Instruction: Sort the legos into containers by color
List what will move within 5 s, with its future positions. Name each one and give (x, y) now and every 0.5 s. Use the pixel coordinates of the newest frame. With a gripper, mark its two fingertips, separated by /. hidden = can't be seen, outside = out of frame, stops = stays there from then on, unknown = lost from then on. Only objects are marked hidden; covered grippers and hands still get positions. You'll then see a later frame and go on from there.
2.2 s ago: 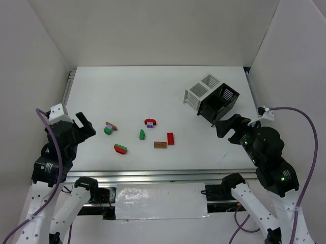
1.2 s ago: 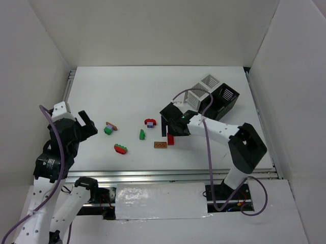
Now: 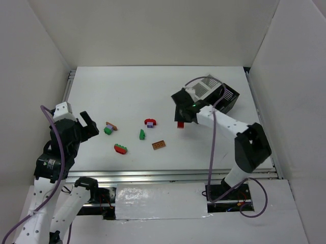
red rectangular brick: (181, 123) (202, 110) (216, 102) hidden hidden hidden hidden hidden hidden hidden hidden
red curved brick: (120, 150) (120, 150) (120, 150) (120, 150) (120, 150) hidden (140, 130) (146, 131) (155, 131) stops
green flat plate: (121, 147) (121, 147) (121, 147) (121, 147) (121, 147) hidden hidden hidden hidden hidden (159, 131)
robot's left gripper: (76, 130)/(95, 122) (76, 129)/(96, 122) (78, 129)/(97, 122) (74, 130)/(93, 122) (62, 137)/(81, 125) (64, 135)/(83, 124) (80, 129)/(98, 121) (136, 126)/(144, 126) (149, 128)/(157, 128) (152, 127)/(156, 127) (152, 126)/(156, 127)
robot's right gripper: (179, 118)/(185, 119) (215, 96)/(221, 99) (212, 94)/(225, 99) (160, 108)/(176, 106) (117, 152)/(127, 140) (120, 153)/(125, 145) (135, 153)/(140, 148) (150, 136)/(157, 134) (154, 134)/(161, 132) (154, 133)/(162, 131) (149, 139)/(165, 133)

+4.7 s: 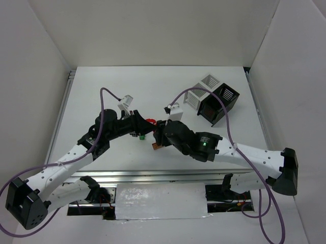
red curved brick: (155, 131) (155, 132) (155, 143) (154, 143) (153, 140) (136, 128) (128, 134) (130, 135) (146, 132) (152, 133) (154, 122)
green flat plate: hidden (159, 131) (159, 143) (161, 142) (166, 134) hidden hidden hidden hidden hidden hidden
robot's left gripper: (153, 127)/(157, 127) (151, 127)/(155, 129) (153, 137)/(154, 143) (153, 136)/(153, 143) (150, 134)/(151, 139) (131, 123)/(137, 126) (123, 129)/(130, 132) (125, 131)/(131, 133) (142, 126)/(146, 130) (148, 126)/(150, 130) (131, 114)/(144, 115)
robot's right gripper: (153, 134)/(163, 131) (159, 139)/(170, 132) (157, 147)/(159, 137) (158, 145)/(158, 140) (162, 139)/(164, 134) (214, 93)/(219, 97) (226, 86)/(231, 90) (222, 84)/(234, 92) (159, 137)/(161, 125) (152, 145)/(150, 134) (155, 124)/(158, 121)

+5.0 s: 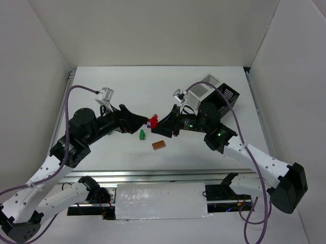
red curved brick: (154, 122) hidden hidden hidden (212, 106) stops
small lavender brick: (150, 125) (150, 125) (150, 125) (150, 125) (150, 125) (150, 125) (151, 124) (162, 117) hidden hidden hidden
robot's left gripper: (135, 115)/(147, 118) (102, 123)/(121, 122) (105, 130)/(124, 130) (95, 130)/(115, 127) (95, 130)/(115, 127) (96, 130)/(116, 128) (97, 130)/(117, 128) (129, 126)/(143, 128) (154, 120)/(162, 126) (156, 121)/(163, 125) (154, 120)/(163, 125)
robot's right gripper: (152, 128)/(154, 125) (212, 102)/(217, 106) (210, 97)/(225, 105) (159, 102)/(176, 103) (147, 118)/(162, 118) (143, 119)/(159, 119) (145, 121)/(156, 121) (158, 107)/(171, 112) (159, 109)/(170, 117) stops

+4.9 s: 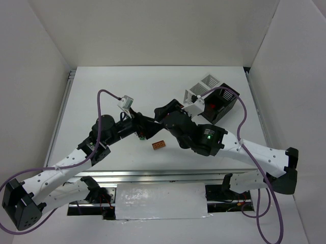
red curved brick: hidden (163, 119) (163, 119) (162, 126) (170, 143) (184, 157) (190, 160) stops
small lavender brick: hidden hidden hidden (154, 125) (150, 125) (148, 129) (153, 126) (159, 117) hidden hidden hidden
robot's left gripper: (154, 120)/(163, 125) (155, 119)/(162, 123) (156, 119)/(160, 122) (155, 120)/(159, 124) (154, 129)/(156, 136) (145, 132)/(150, 135) (152, 128)/(157, 131) (164, 106)/(170, 109) (194, 87)/(200, 89) (194, 83)/(206, 88) (171, 81)/(188, 84)
robot's right gripper: (156, 109)/(168, 116) (153, 109)/(165, 116) (152, 109)/(164, 116) (147, 112)/(163, 119) (158, 137)/(165, 122) (179, 121)/(194, 122) (185, 121)/(200, 122) (197, 120)/(211, 124) (209, 124)/(222, 129) (206, 129)/(220, 133) (198, 129)/(213, 135)

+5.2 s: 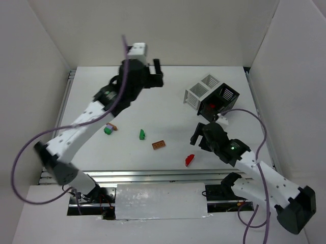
red curved brick: (190, 160) (190, 160) (187, 161) (196, 139) (209, 110) (213, 104) (215, 107) hidden (215, 107) stops
robot's left gripper: (142, 74)/(162, 74) (104, 129)/(124, 129) (101, 132)/(121, 133) (101, 131)/(122, 132) (102, 132)/(122, 132) (102, 131)/(122, 132) (94, 130)/(114, 128) (90, 131)/(111, 128) (90, 131)/(110, 128) (92, 131)/(112, 129) (87, 132)/(107, 128)
robot's right gripper: (192, 138)/(208, 144) (181, 149)/(197, 155) (183, 153)/(191, 156) (184, 135)/(187, 135) (213, 89)/(217, 90) (212, 93)/(224, 98) (188, 92)/(206, 97) (161, 109)/(178, 106) (149, 120)/(163, 114) (149, 114)/(166, 112) (147, 138)/(165, 136)

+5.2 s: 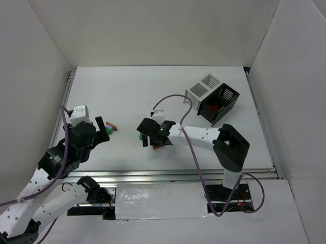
robot's right gripper: (149, 142)/(166, 140) (150, 147)/(167, 143) (131, 126)/(146, 125) (141, 136)/(150, 135) (144, 133)/(148, 132) (209, 89)/(213, 91) (229, 90)/(233, 93) (231, 91)/(235, 94) (230, 90)/(234, 93) (228, 89)/(232, 92) (223, 86)/(233, 93)

